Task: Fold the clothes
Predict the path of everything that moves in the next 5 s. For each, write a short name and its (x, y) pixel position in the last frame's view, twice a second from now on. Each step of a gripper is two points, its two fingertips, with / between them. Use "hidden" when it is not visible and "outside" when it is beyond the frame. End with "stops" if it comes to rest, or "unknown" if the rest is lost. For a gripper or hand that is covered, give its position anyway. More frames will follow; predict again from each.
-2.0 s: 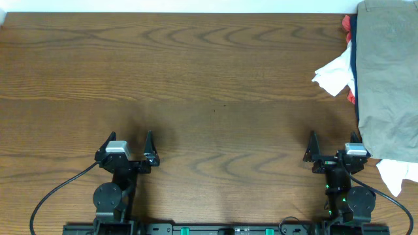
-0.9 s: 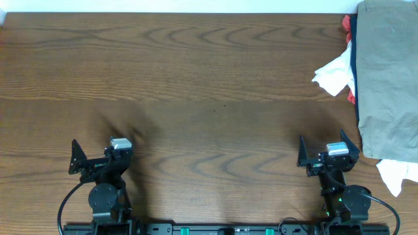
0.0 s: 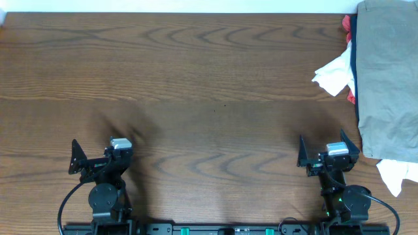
left gripper: (74, 139)/(112, 136) (74, 139)/(112, 136) (74, 139)/(112, 136) (74, 139)/(112, 136) (74, 139)/(112, 136) (95, 131)/(131, 135) (99, 118)/(140, 121) (104, 106)/(149, 108) (110, 98)/(157, 100) stops
right gripper: (301, 135)/(342, 129) (301, 135)/(342, 129) (301, 135)/(342, 129) (302, 135)/(343, 129) (305, 131)/(347, 126) (307, 129)/(351, 125) (312, 104)/(355, 100) (309, 86)/(353, 82) (302, 83)/(345, 81) (328, 102)/(361, 109) (341, 108)/(370, 116)

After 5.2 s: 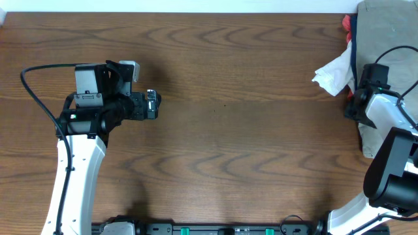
khaki shorts: (389, 81) (389, 81) (388, 80) (387, 78) (381, 80) (324, 87) (258, 108) (245, 112) (245, 112) (252, 111) (287, 108)
navy blue shorts: (385, 80) (385, 80) (384, 80) (383, 80) (379, 80) (363, 78) (327, 90) (320, 93) (320, 93) (326, 89) (356, 68)
left gripper: (111, 96)/(159, 98) (111, 96)/(159, 98) (111, 95)/(159, 97) (111, 94)/(159, 95) (111, 94)/(159, 95) (110, 89)/(157, 89) (95, 91)/(142, 88) stops
right gripper: (346, 111)/(374, 119) (344, 117)/(369, 127) (348, 104)/(363, 110) (353, 91)/(358, 93) (344, 85)/(349, 87) (273, 93)/(278, 93) (238, 97)/(268, 87) (264, 93)/(291, 85) (305, 86)/(322, 84) (345, 75)/(354, 77) (384, 47)/(391, 50)

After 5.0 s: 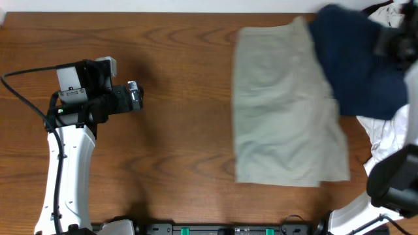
khaki shorts: (287, 108) (311, 110) (316, 110) (316, 110) (316, 110) (316, 110) (316, 110) (314, 110) (308, 110) (248, 93) (199, 99)
navy blue shorts: (356, 68) (372, 78) (376, 80) (376, 80) (376, 80) (376, 80) (376, 80) (375, 80) (372, 81) (334, 98) (340, 98)
left gripper: (93, 93)/(141, 91) (93, 93)/(141, 91) (94, 94)/(142, 92) (94, 95)/(142, 93) (145, 84)/(187, 90) (207, 76)/(241, 92) (252, 86)/(278, 107) (264, 101)/(281, 115) (263, 99)/(266, 102) (186, 77)/(191, 80) (115, 90)/(120, 91)
right gripper: (384, 47)/(391, 50) (386, 59)/(410, 71) (377, 54)/(408, 67) (364, 52)/(398, 62) (351, 57)/(385, 68) (344, 62)/(377, 74) (344, 64)/(377, 75) (344, 65)/(378, 76) (347, 67)/(380, 77) (341, 64)/(376, 72) (302, 64)/(338, 68)

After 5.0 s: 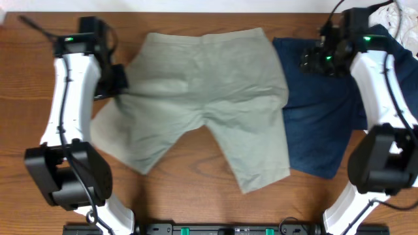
khaki shorts: (199, 99) (163, 106) (159, 108) stops
navy blue shorts: (340, 98) (334, 101) (334, 101) (335, 101) (336, 101) (339, 99) (363, 84) (382, 90) (385, 99) stops
left gripper: (115, 90)/(120, 91) (68, 93)/(72, 91) (52, 99)/(82, 86) (53, 96)/(90, 83) (55, 95)/(92, 83) stops
right gripper: (302, 64)/(338, 68) (275, 78)/(311, 80) (257, 99)/(291, 98) (263, 110)/(293, 109) (268, 116)/(286, 113) (283, 107)/(288, 106) (363, 79)/(368, 79) outside (336, 46)/(372, 51) (285, 70)/(320, 66) (231, 100)/(263, 87)

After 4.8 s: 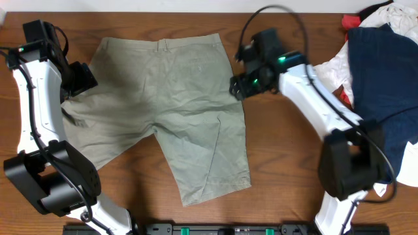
khaki shorts: (159, 108) (159, 108) (159, 108) (175, 95) (191, 91) (193, 91) (193, 91) (192, 92) (184, 93) (160, 99) (145, 108)
left gripper: (56, 95)/(95, 83) (56, 95)/(95, 83) (57, 95)/(95, 83) (80, 77)/(122, 71) (128, 54)/(170, 56) (165, 55)/(196, 66) (170, 68)/(195, 78) (170, 71)/(192, 80) (160, 75)/(178, 80) (130, 81)/(146, 79) (102, 93)/(125, 82)
right gripper: (233, 93)/(268, 80) (227, 110)/(257, 98) (237, 116)/(246, 112) (255, 80)/(261, 78) (259, 59)/(265, 59) (273, 47)/(307, 51) (272, 55)/(305, 60) (259, 59)/(294, 60) (256, 62)/(290, 62) (243, 70)/(277, 67) (225, 85)/(256, 76)

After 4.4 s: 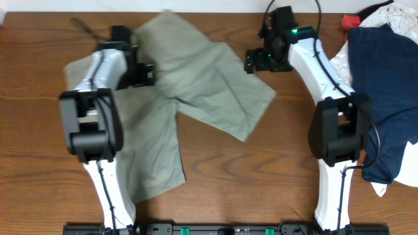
khaki shorts: (163, 97) (148, 106) (132, 116) (123, 122) (123, 122) (123, 122) (144, 115) (149, 114) stops
left gripper: (136, 78)/(150, 79) (108, 91)/(129, 81) (80, 103)/(108, 84) (54, 106)/(89, 77) (51, 98)/(91, 67) (60, 89)/(104, 64) (68, 82)/(113, 61) (71, 78)/(116, 60) (69, 79)/(112, 61) (67, 80)/(108, 62) (67, 81)/(109, 63)
right gripper: (247, 67)/(281, 65) (229, 82)/(260, 74) (211, 98)/(239, 84) (204, 103)/(232, 88) (211, 92)/(239, 81) (215, 88)/(234, 81) (245, 67)/(257, 65) (263, 50)/(293, 51) (231, 104)/(258, 93) (204, 160)/(224, 137) (196, 170)/(216, 148)

